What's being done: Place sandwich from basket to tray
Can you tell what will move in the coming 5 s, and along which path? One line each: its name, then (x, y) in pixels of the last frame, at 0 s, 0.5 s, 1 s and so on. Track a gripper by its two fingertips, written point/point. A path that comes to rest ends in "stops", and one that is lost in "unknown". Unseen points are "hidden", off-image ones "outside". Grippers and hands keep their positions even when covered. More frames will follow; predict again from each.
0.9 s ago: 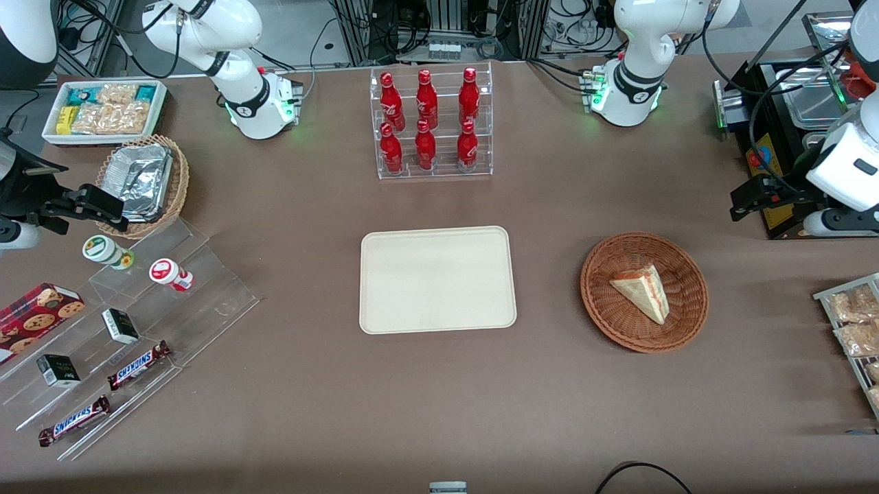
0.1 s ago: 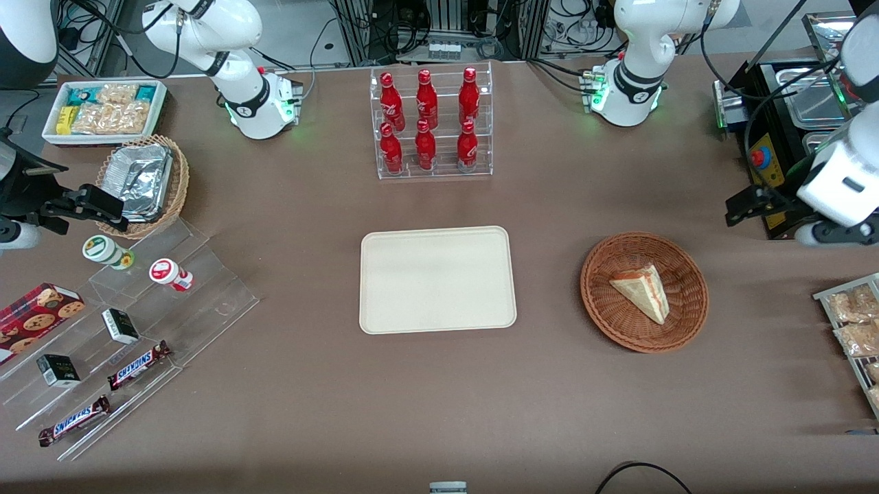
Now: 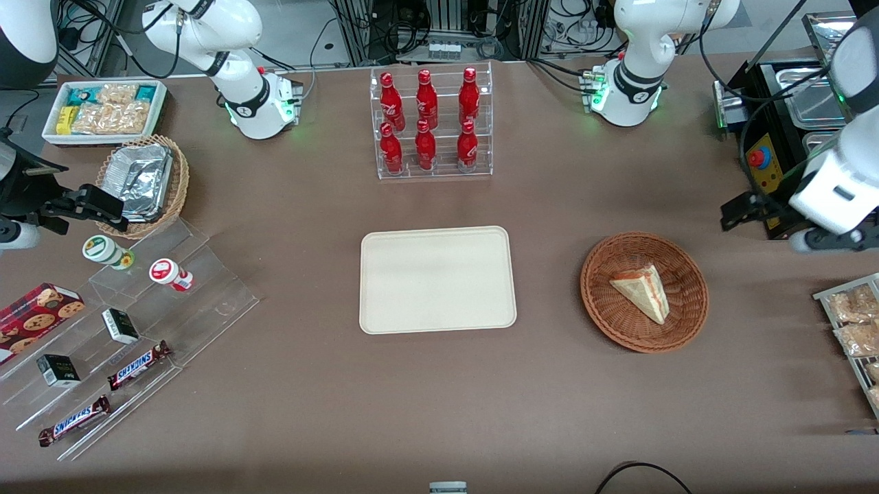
triangular sandwich: (643, 292) (643, 292) (643, 292) (643, 292) (643, 292) (643, 292) (643, 292) (644, 289) (646, 285) (581, 285) (504, 278)
gripper: (725, 226)/(778, 223) (683, 265)/(725, 252) (668, 280)/(698, 258) (651, 292)/(678, 269) (639, 288)/(665, 265) (635, 291)/(659, 268) (634, 292)/(650, 276) (640, 288)/(645, 283) (652, 273)/(657, 269) (580, 271)/(587, 268) (495, 260)/(502, 259)

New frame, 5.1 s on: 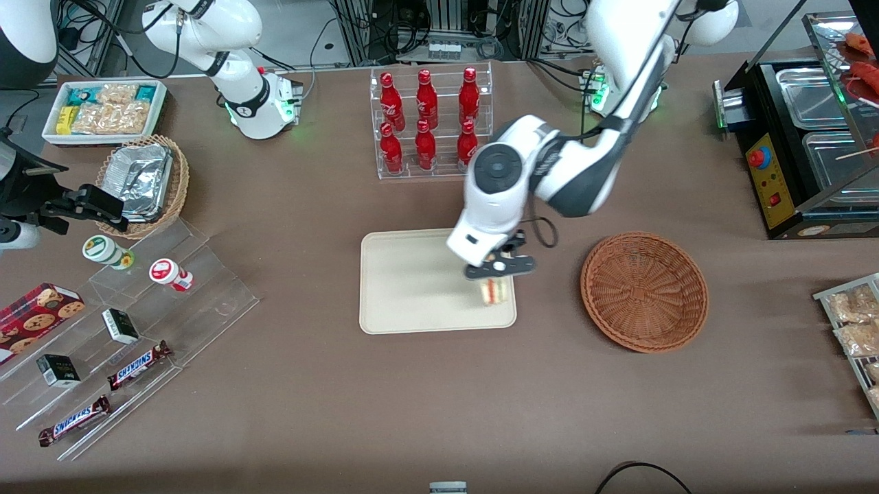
triangular sandwich: (492, 276) (446, 276) (434, 278) stops
gripper: (483, 257)/(491, 256) (443, 259)/(450, 258) (432, 266)/(438, 266) (433, 267)/(440, 267) (415, 267)/(447, 267) (446, 262)/(490, 254) (540, 246)/(592, 234) (643, 223)/(698, 218) (727, 200)/(786, 201) (749, 194)/(809, 195) (750, 194)/(811, 196)

